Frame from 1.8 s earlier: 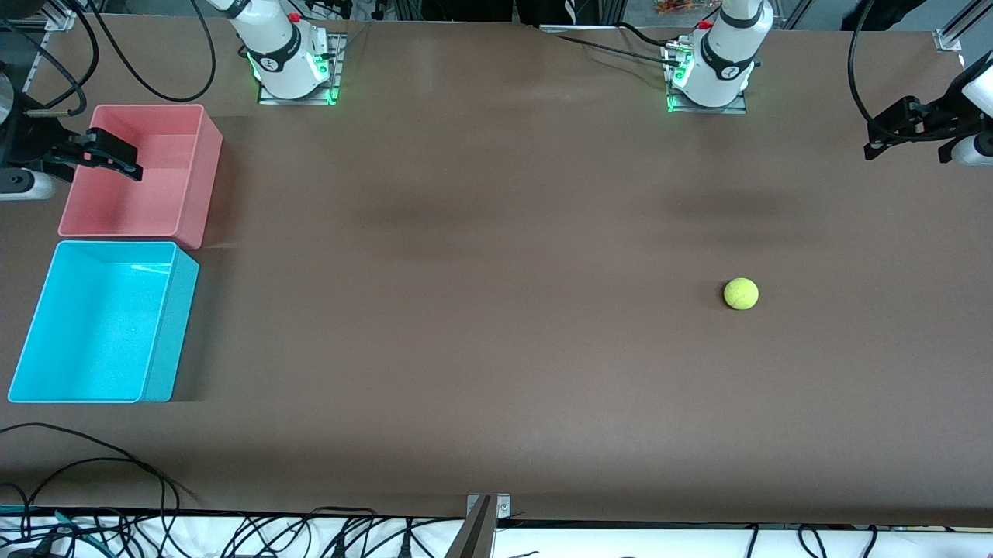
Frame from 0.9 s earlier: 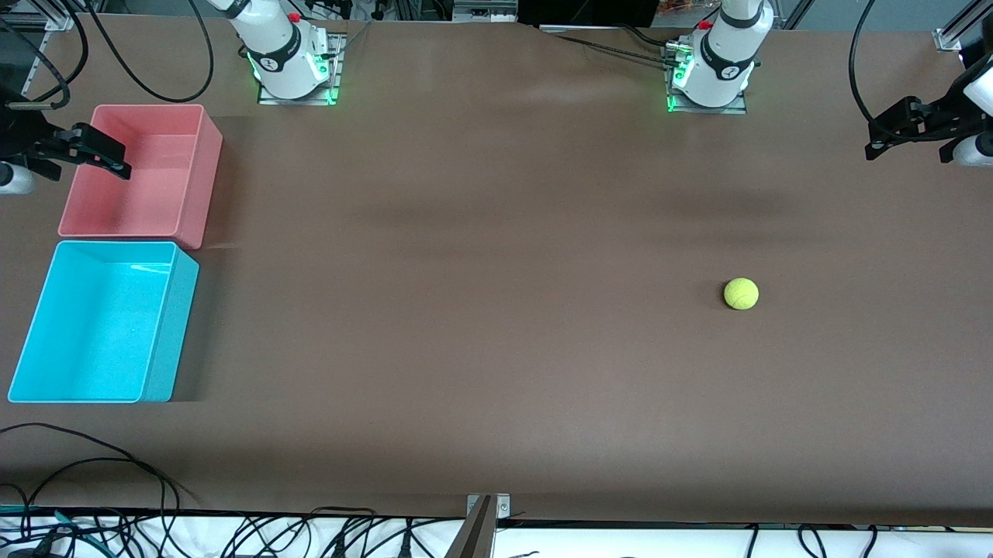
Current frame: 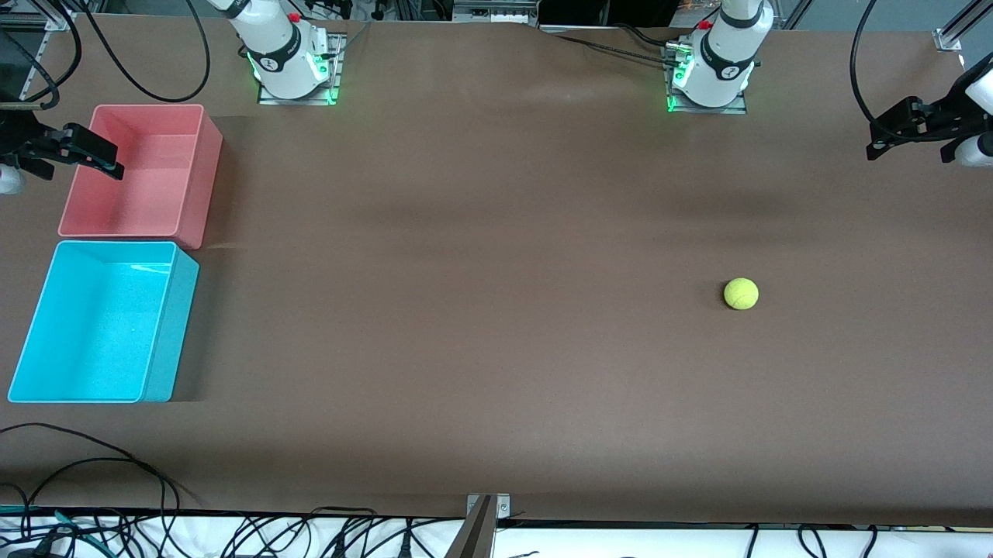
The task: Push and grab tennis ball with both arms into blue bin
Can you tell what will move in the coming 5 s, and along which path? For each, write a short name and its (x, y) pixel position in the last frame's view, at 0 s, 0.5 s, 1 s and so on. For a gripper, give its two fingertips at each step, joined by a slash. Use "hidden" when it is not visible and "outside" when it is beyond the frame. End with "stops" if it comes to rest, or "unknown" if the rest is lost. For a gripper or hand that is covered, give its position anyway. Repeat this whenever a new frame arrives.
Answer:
robot's left gripper: (871, 153)/(940, 156) (871, 153)/(940, 156) (871, 153)/(940, 156) (871, 153)/(940, 156) (871, 153)/(940, 156) (874, 153)/(942, 156) (873, 154)/(942, 156) (873, 154)/(941, 156) (867, 155)/(935, 158) (865, 162)/(933, 165) (867, 173)/(936, 176)

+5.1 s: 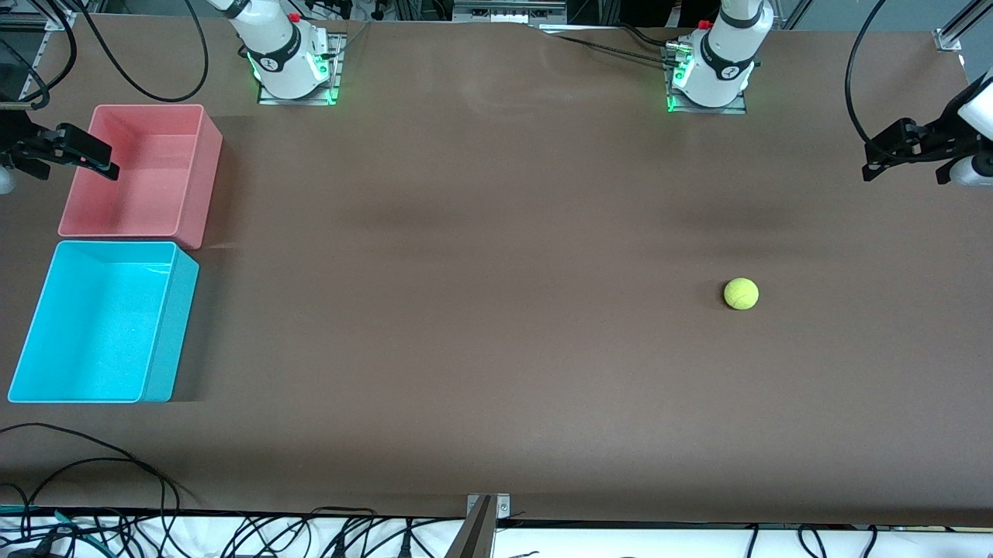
robot's left gripper: (867, 175)/(935, 178) (851, 203)/(916, 206) (834, 209)/(895, 213) (823, 220)/(880, 226) (789, 255)/(836, 261) (781, 259)/(791, 265) (783, 279)/(785, 281) (773, 285)/(775, 290) (771, 291)/(771, 292) stops

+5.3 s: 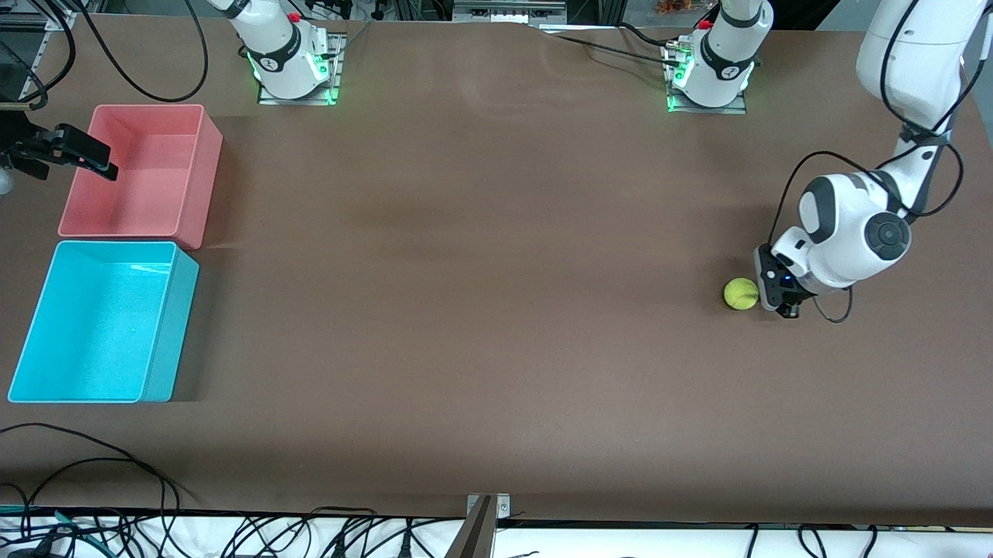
yellow tennis ball: (742, 293) (644, 290) (540, 286) (443, 283) (367, 279) (301, 275) (247, 274) (220, 275) stops
robot's left gripper: (763, 299)/(763, 300) (681, 299)/(681, 299) (701, 297)/(706, 308) (719, 289)/(735, 316) (742, 283)/(768, 321) (778, 268)/(814, 307) (833, 212)/(880, 255) (875, 156)/(934, 196) (885, 138)/(955, 165) (872, 144)/(941, 171) (895, 151)/(964, 174)
robot's right gripper: (49, 174)/(112, 174) (48, 174)/(111, 174) (48, 174)/(111, 174) (47, 174)/(111, 174) (47, 173)/(110, 174) (41, 173)/(103, 174) (37, 172)/(99, 174) (32, 171)/(94, 173) (14, 166)/(75, 172) stops

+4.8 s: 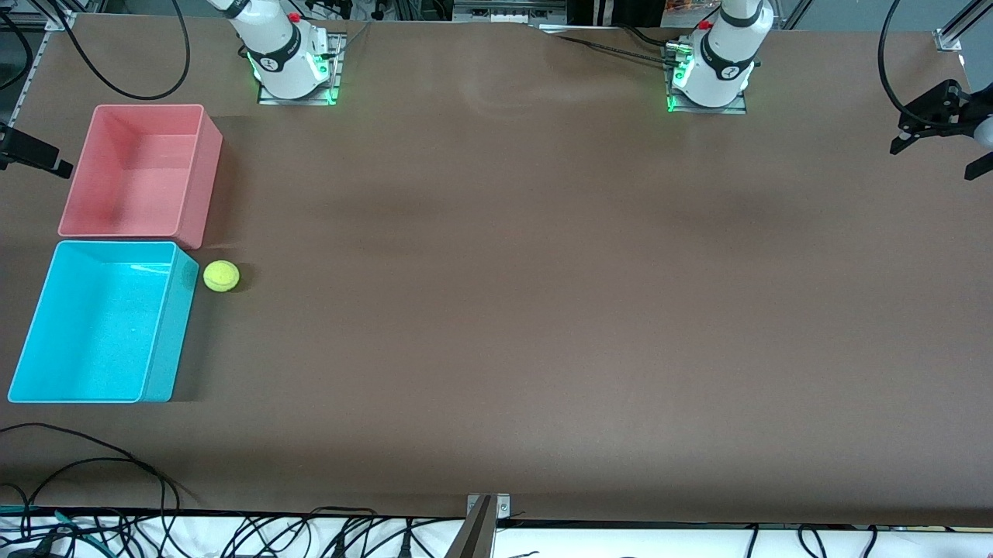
yellow tennis ball: (222, 276) (222, 276) (222, 276) (222, 276) (222, 276) (222, 276) (222, 276) (206, 277) (159, 270) (118, 265) (143, 273)
robot's left gripper: (895, 149)/(964, 172) (893, 152)/(962, 174) (894, 152)/(963, 174) (895, 152)/(964, 174) (892, 155)/(961, 177) (889, 160)/(957, 182) (888, 144)/(950, 165) (873, 152)/(931, 172) (863, 137)/(919, 160) (849, 151)/(905, 175) (847, 195)/(903, 217)
robot's right gripper: (9, 164)/(68, 172) (17, 175)/(73, 184) (72, 202)/(118, 213) (146, 238)/(182, 264) (184, 262)/(206, 298) (205, 259)/(227, 294) (212, 259)/(233, 293) (211, 270)/(224, 295) (154, 257)/(172, 284) (112, 252)/(130, 275) (137, 261)/(156, 281)

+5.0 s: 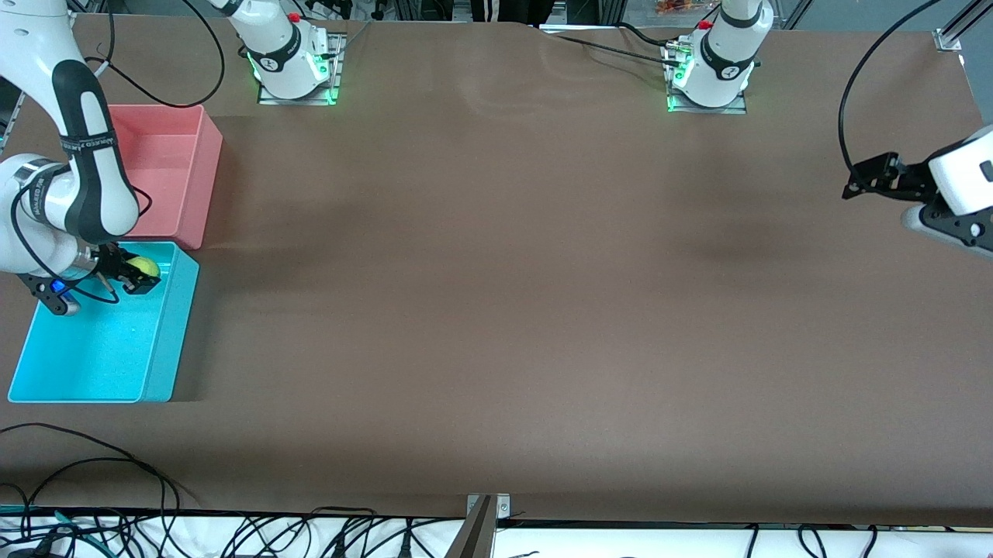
robot's left gripper: (848, 192)/(904, 214) (861, 207)/(923, 229) (857, 229)/(918, 252) (858, 238)/(919, 259) (868, 238)/(931, 259) (863, 258)/(926, 278) (865, 260)/(929, 281) (865, 261)/(929, 281) (874, 257)/(940, 278) (874, 237)/(939, 258) (873, 236)/(939, 257)
robot's right gripper: (137, 261)/(155, 282) (139, 258)/(161, 282) (118, 253)/(146, 283) (68, 226)/(102, 260) (32, 212)/(70, 247) outside/(29, 227) outside/(39, 220) (8, 152)/(70, 162) (58, 164)/(123, 170) (54, 163)/(120, 169) (46, 161)/(112, 167)

